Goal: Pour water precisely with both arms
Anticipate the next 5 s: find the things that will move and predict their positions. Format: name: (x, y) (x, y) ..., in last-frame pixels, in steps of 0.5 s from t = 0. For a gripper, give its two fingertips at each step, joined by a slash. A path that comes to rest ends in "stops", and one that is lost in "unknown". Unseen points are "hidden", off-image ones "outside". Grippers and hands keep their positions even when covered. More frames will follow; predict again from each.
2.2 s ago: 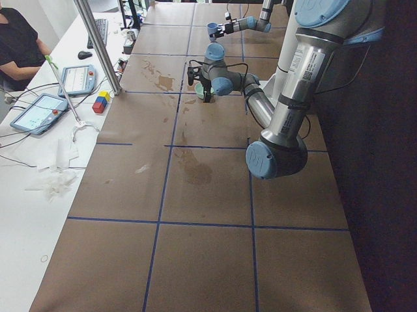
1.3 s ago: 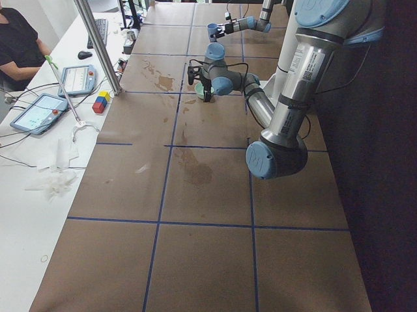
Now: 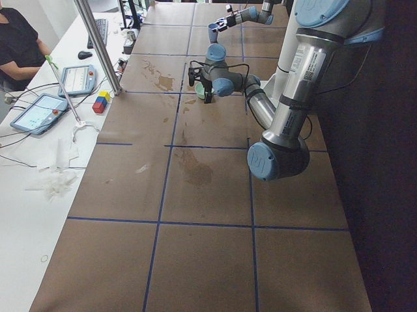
robot's left gripper: (206, 103)/(205, 89) (206, 104)/(205, 89) (206, 103)/(205, 89) (206, 104)/(205, 90) (205, 110)/(204, 95) (202, 115)/(203, 100) (211, 105)/(212, 93) (214, 100)/(213, 88) (213, 103)/(211, 91) (212, 101)/(210, 90) (210, 101)/(209, 92)
robot's right gripper: (213, 31)/(212, 27) (213, 27)/(213, 23) (212, 24)/(211, 19) (208, 19)/(207, 14) (207, 11)/(206, 7) (207, 6)/(207, 1) (212, 3)/outside (214, 3)/outside outside outside outside

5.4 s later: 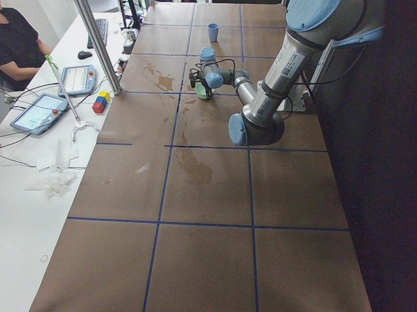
robot's left gripper: (209, 100)/(209, 97) (207, 97)/(207, 97) (203, 99)/(203, 99) (200, 114)/(200, 114) (197, 142)/(197, 141) (194, 168)/(194, 168) (197, 181)/(197, 181) (198, 186)/(198, 186) (193, 193)/(195, 185) (176, 201)/(180, 181) (166, 218)/(172, 195)

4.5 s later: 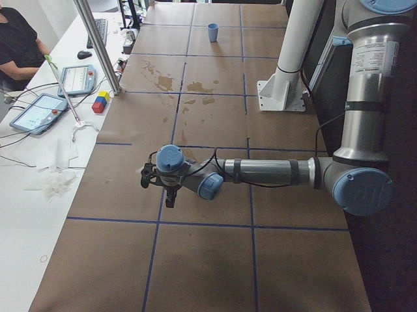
robot's left gripper: (174, 202)/(178, 181) (166, 220)/(172, 196) (181, 222)/(185, 197) (204, 216)/(204, 192) (210, 222)/(210, 198) (211, 223)/(212, 199) (207, 217)/(210, 194) (213, 215)/(216, 192) (215, 218)/(218, 195) stops
robot's right gripper: outside outside outside outside outside stops

